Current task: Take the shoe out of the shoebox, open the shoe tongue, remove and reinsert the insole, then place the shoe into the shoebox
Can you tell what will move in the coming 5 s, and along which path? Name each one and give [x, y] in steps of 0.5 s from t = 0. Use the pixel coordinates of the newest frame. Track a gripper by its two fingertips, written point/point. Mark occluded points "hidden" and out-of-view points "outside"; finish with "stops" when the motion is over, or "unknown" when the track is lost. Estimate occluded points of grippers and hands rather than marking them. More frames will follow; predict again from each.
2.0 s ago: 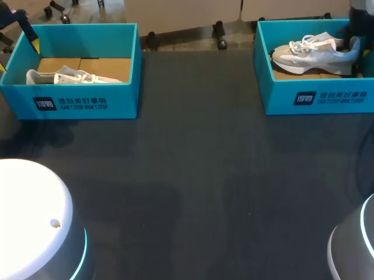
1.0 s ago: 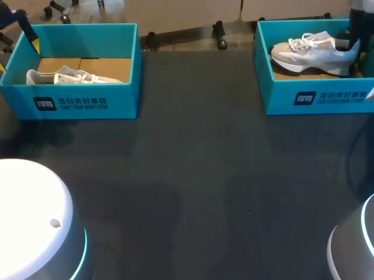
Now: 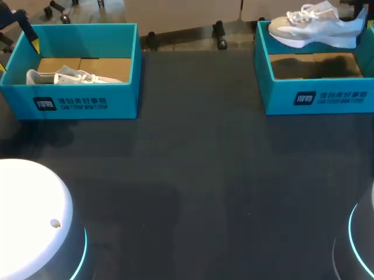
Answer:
white and beige sneaker: [317, 27] [316, 23] [315, 19] [309, 19] [286, 35] [263, 50] [242, 64] [230, 73] [215, 93] [200, 114] [194, 131]
robot's right gripper: [361, 28]/[366, 27] [362, 15]/[367, 15] [362, 11]/[367, 11] [359, 15]/[364, 14] [339, 21]/[344, 21] [320, 41]/[325, 40] [298, 68]/[303, 67] [287, 75]/[293, 75] [287, 78]/[292, 78] [266, 110]/[272, 109] [254, 137]/[259, 137]

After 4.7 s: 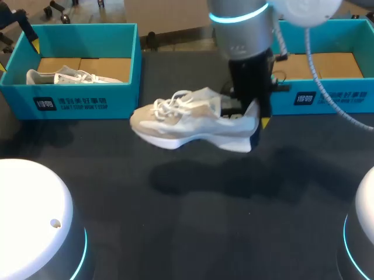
white and beige sneaker: [195, 122] [194, 136] [193, 151] [195, 161] [198, 166] [199, 169] stops
robot's right gripper: [258, 125]/[264, 125] [254, 137]/[260, 137] [252, 147]/[257, 146] [252, 158]/[257, 158] [253, 167]/[258, 167] [250, 172]/[255, 172] [246, 169]/[261, 169] [224, 155]/[256, 153] [224, 150]/[258, 146] [220, 157]/[252, 144] [224, 159]/[246, 134]

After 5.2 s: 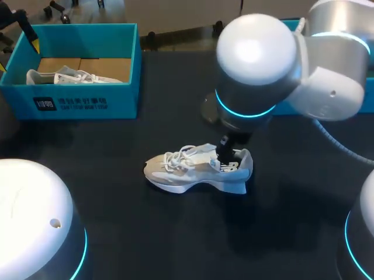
robot's right gripper: [227, 159]/[245, 130] [236, 162]/[246, 129] [232, 166]/[240, 134] [250, 170]/[252, 138] [262, 171]/[262, 140] [262, 171]/[261, 142] [255, 177]/[256, 149] [248, 180]/[250, 153] [239, 182]/[241, 156] [234, 185]/[237, 159] [233, 186]/[236, 161]

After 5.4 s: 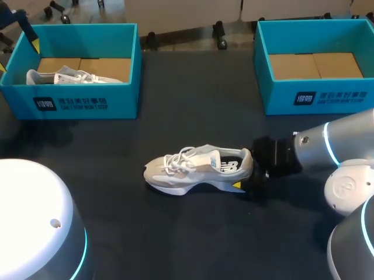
robot's left gripper: [36, 53]/[6, 70] [36, 53]/[6, 70] [36, 53]/[6, 70] [36, 53]/[6, 70] [36, 51]/[7, 69] [41, 56]/[19, 78] [40, 58]/[33, 83] [38, 59]/[39, 84] [52, 72]/[70, 91] [73, 91]/[103, 99] [95, 112]/[129, 112]

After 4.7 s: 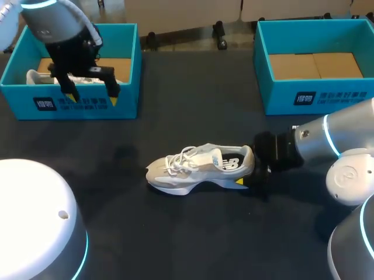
robot's left gripper: [80, 99]/[113, 102] [104, 115]/[138, 116] [106, 114]/[140, 115] [115, 130]/[148, 131] [142, 144]/[175, 145] [169, 147]/[202, 149] [187, 144]/[219, 149] [194, 145]/[225, 152] [194, 149]/[224, 156] [188, 150]/[218, 158] [180, 149]/[206, 154]

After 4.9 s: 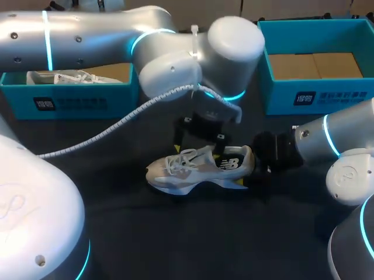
robot's left gripper: [181, 149]/[211, 156] [188, 154]/[196, 155] [189, 146]/[190, 147] [166, 145]/[167, 145] [159, 155]/[160, 156] [155, 161]/[159, 164] [150, 147]/[175, 158] [163, 128]/[189, 142] [176, 117]/[191, 139] [186, 117]/[191, 142] [196, 114]/[197, 140]

